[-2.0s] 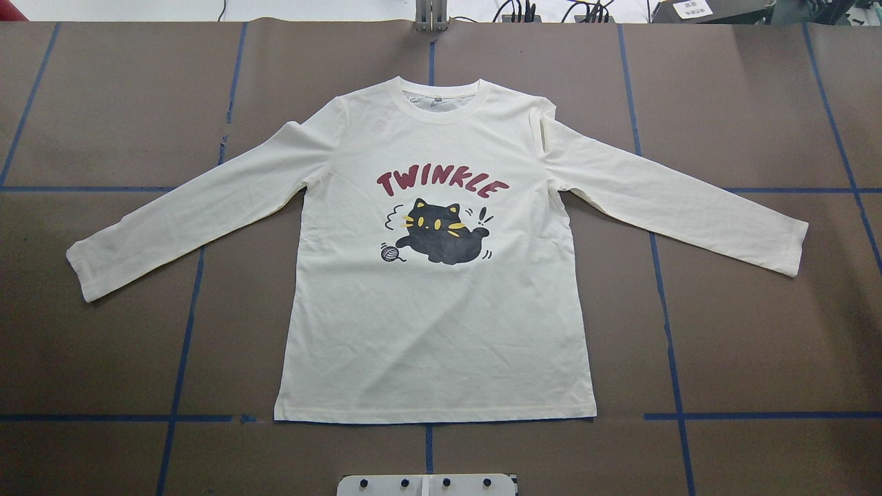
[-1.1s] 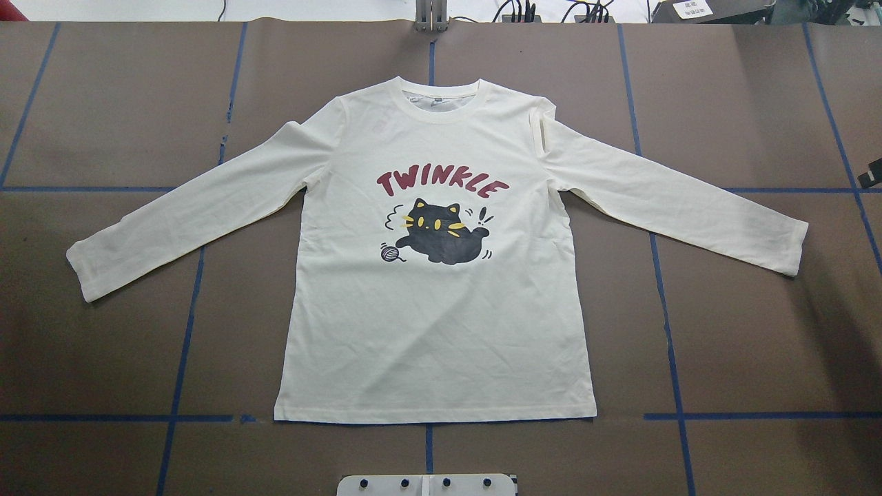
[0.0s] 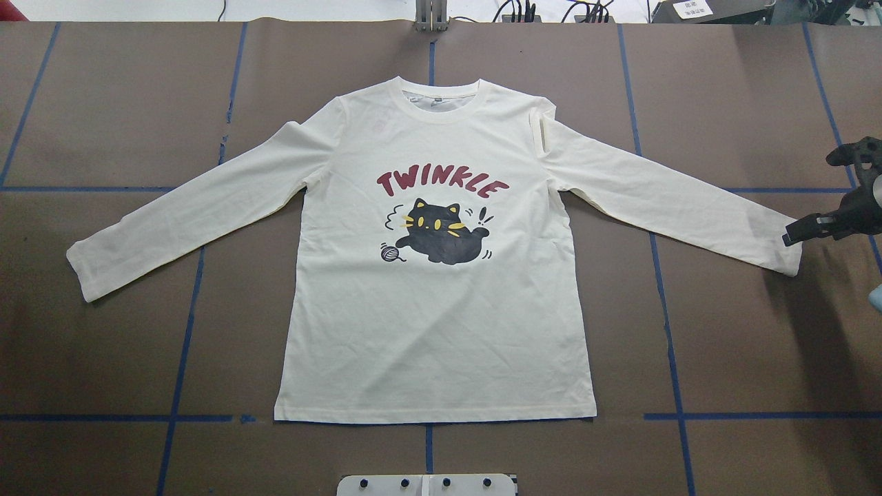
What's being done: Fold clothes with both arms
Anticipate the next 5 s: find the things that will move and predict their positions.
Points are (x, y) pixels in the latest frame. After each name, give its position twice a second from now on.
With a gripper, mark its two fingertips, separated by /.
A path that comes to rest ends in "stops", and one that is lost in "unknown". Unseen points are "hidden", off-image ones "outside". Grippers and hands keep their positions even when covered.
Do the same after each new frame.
white long-sleeve shirt: (436, 248) (436, 248) (435, 248) (435, 248) (432, 248) (423, 245) (414, 243) (411, 250) stops
robot's right gripper: (787, 242)/(833, 236) (780, 248)/(825, 242) (781, 250)/(814, 246) (790, 247)/(791, 247) (751, 217)/(752, 217) (639, 132)/(640, 132) (484, 37)/(485, 37) (336, 112)/(337, 112) (329, 160)/(330, 160) (304, 174)/(305, 174) (298, 178)/(300, 178)

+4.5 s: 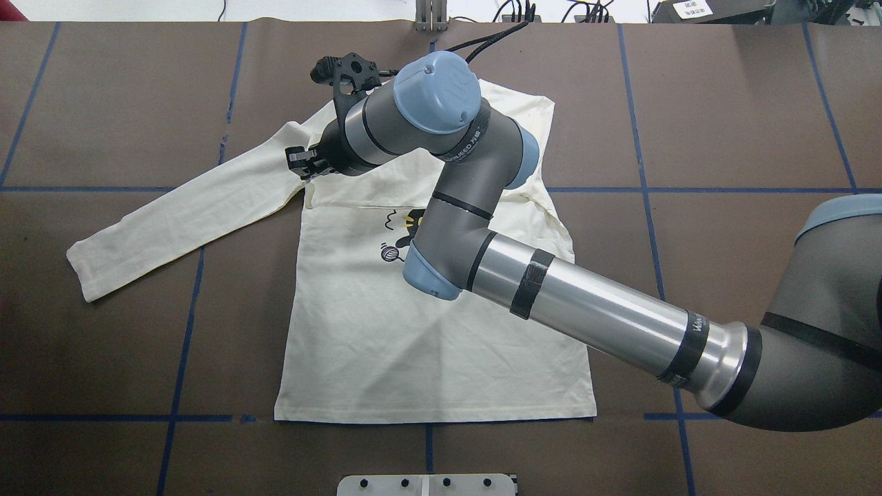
robot's left gripper: outside outside outside outside outside/(8, 173) (32, 252)/(84, 235) (47, 275)/(98, 258) (47, 275)/(98, 260) (60, 272)/(94, 262) (72, 269)/(88, 264) (88, 260)/(90, 260)
robot's right gripper: (304, 174)/(305, 174) (299, 178)/(300, 178) (281, 189)/(304, 188) (275, 178)/(331, 180) (403, 122)/(459, 127) (594, 104)/(647, 99) (637, 112)/(688, 105) (638, 114)/(689, 107) (638, 114)/(689, 107) (638, 113)/(689, 106) (645, 118)/(696, 112)

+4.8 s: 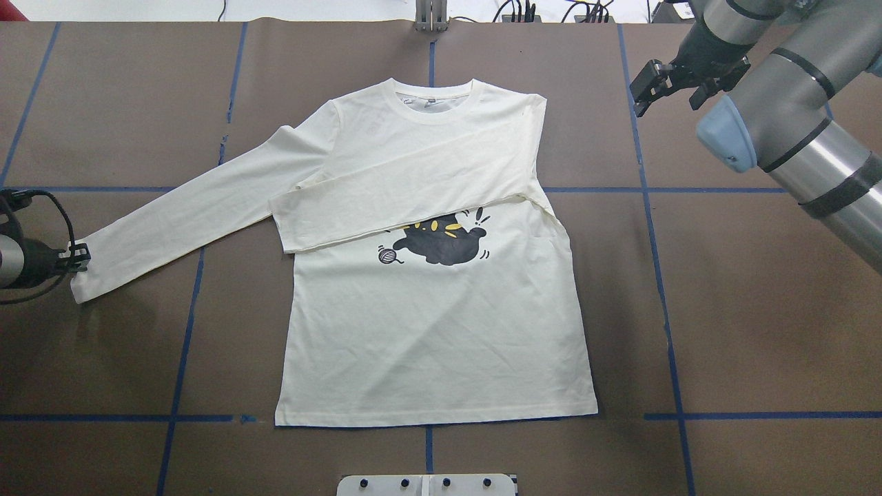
white long-sleeve shirt: (407, 256) (409, 254) (418, 255) (429, 256) stops
robot's left gripper: (82, 266)/(83, 265) (103, 227)/(104, 227) (184, 123)/(186, 123) (330, 54)/(332, 53) (452, 79)/(454, 78) (514, 145)/(517, 143) (508, 181)/(552, 160) (455, 179)/(504, 164) (322, 205)/(379, 206) (282, 215)/(342, 220) (282, 216)/(342, 220)
robot's right gripper: (639, 114)/(690, 107) (669, 131)/(721, 125) (728, 171)/(780, 165) (742, 186)/(794, 181) (740, 185)/(791, 181) (732, 179)/(784, 177) (704, 176)/(755, 174) (649, 189)/(699, 191) (577, 281)/(629, 289) (549, 372)/(602, 381) (549, 390)/(602, 399)

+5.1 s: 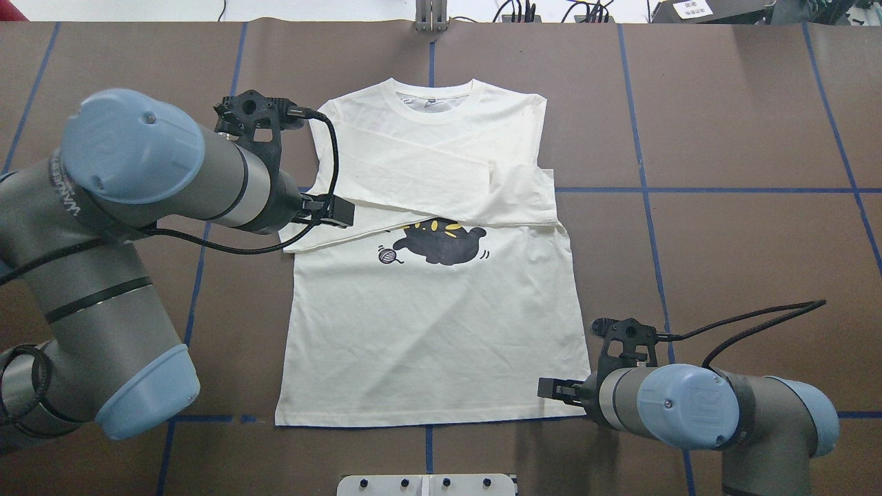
robot's left gripper: (283, 215)/(343, 220) (284, 216)/(344, 220) (283, 215)/(343, 220) (276, 233)/(335, 235) (238, 309)/(293, 297) (255, 401)/(300, 385) (265, 409)/(305, 394) (266, 408)/(301, 395) (271, 411)/(301, 401) (288, 407)/(291, 406) (290, 404)/(291, 404)
robot's right gripper: (550, 390)/(603, 399) (561, 391)/(610, 400) (580, 392)/(588, 394) (581, 388)/(582, 388) (578, 381)/(579, 381) (573, 378)/(574, 378) (573, 375)/(574, 375) (575, 374)/(576, 374) (574, 374)/(575, 374) (575, 373)/(575, 373) (582, 368)/(583, 368)

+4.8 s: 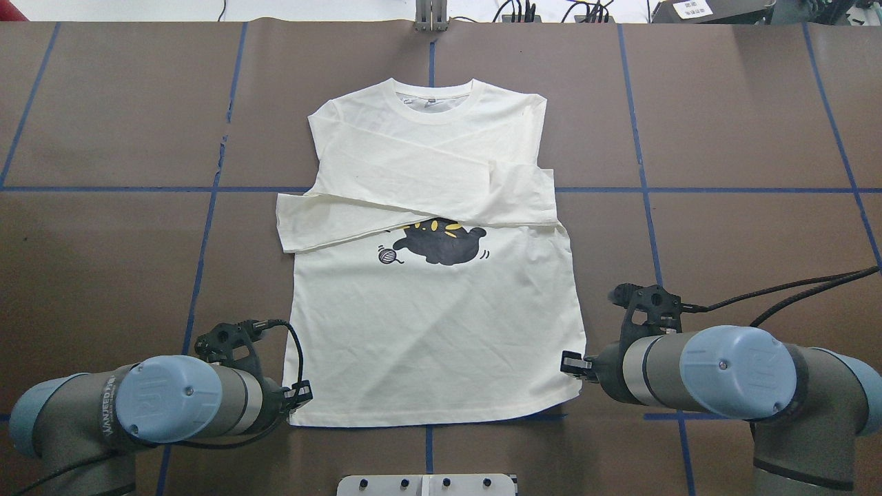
white long-sleeve shirt: (433, 260) (435, 292) (437, 323) (436, 312) (433, 264) (427, 240) (426, 229) stops
robot's left gripper: (290, 405)/(291, 405) (287, 415)/(289, 415) (275, 478)/(276, 477) (274, 455)/(276, 455) (265, 323)/(266, 323) (250, 226)/(251, 226) (269, 187)/(270, 187) (276, 173)/(277, 173) (280, 171)/(282, 171) (264, 172)/(298, 166) (246, 166)/(295, 158)
robot's right gripper: (576, 371)/(577, 371) (595, 379)/(596, 379) (633, 437)/(634, 437) (608, 393)/(609, 393) (603, 263)/(604, 263) (584, 176)/(585, 176) (556, 133)/(557, 133) (544, 129)/(545, 129) (542, 129)/(543, 129) (528, 129)/(556, 136) (524, 165)/(569, 174)

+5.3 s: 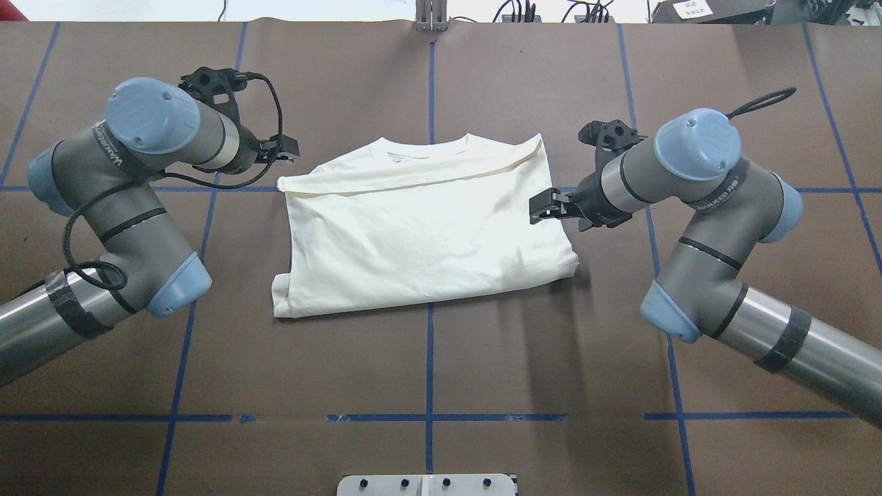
white long-sleeve shirt: (426, 227) (426, 227) (426, 227) (430, 232) (445, 248) (485, 304) (495, 319) (500, 327) stops
robot's left gripper: (241, 166)/(290, 158) (243, 164)/(292, 156) (243, 167)/(293, 159) (257, 178)/(306, 164) (287, 203)/(336, 188) (309, 220)/(356, 207) (322, 239)/(370, 228) (312, 288)/(359, 276) (327, 346)/(370, 328) (332, 336)/(372, 319) (346, 329)/(367, 319)
robot's right gripper: (533, 219)/(578, 226) (546, 252)/(591, 257) (555, 261)/(567, 262) (565, 266)/(566, 266) (577, 309)/(578, 309) (605, 417)/(606, 417) (591, 437)/(611, 438) (553, 353)/(603, 362) (541, 316)/(591, 328) (542, 309)/(591, 321) (543, 309)/(592, 321)

